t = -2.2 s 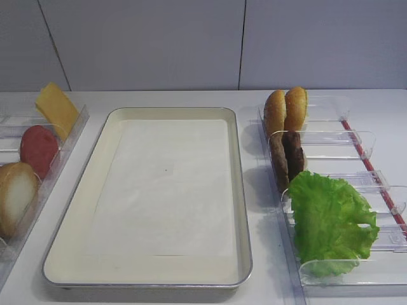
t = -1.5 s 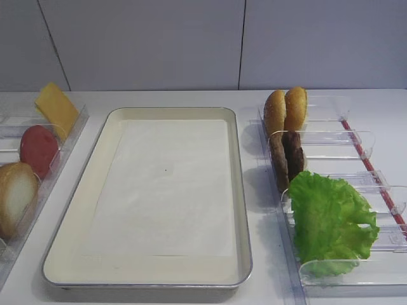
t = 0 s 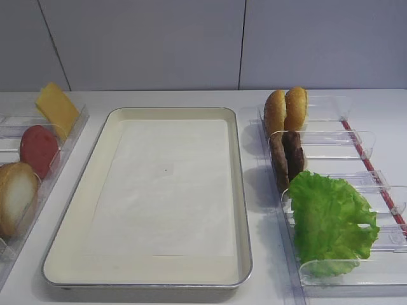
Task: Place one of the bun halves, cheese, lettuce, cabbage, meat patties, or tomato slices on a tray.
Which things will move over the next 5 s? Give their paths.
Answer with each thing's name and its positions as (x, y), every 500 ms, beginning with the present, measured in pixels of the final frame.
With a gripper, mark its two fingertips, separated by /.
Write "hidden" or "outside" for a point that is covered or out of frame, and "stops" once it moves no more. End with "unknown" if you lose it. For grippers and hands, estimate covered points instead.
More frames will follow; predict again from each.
robot's left gripper: outside outside outside/(1, 189) outside/(11, 185) outside outside stops

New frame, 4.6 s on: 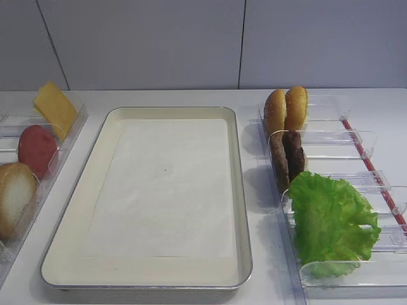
bun half with pale cut face: (15, 200) (15, 200) (15, 200) (15, 200) (15, 200) (15, 200) (56, 191) (106, 181) (156, 171) (158, 186) (160, 201)
robot's left gripper: outside outside outside outside/(6, 172) outside/(23, 185) outside/(9, 192) outside (87, 110)/(94, 107) (146, 162)/(152, 158) (156, 188)/(162, 185) (145, 194)/(160, 186)

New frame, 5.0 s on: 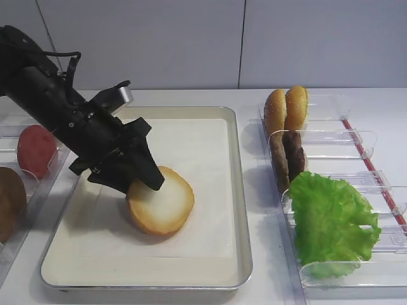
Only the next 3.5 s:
bun half with pale cut face: (160, 201) (156, 209) stops
robot's left gripper: (145, 194)/(160, 186) (95, 174)/(124, 170) (23, 157)/(54, 161) outside outside stops

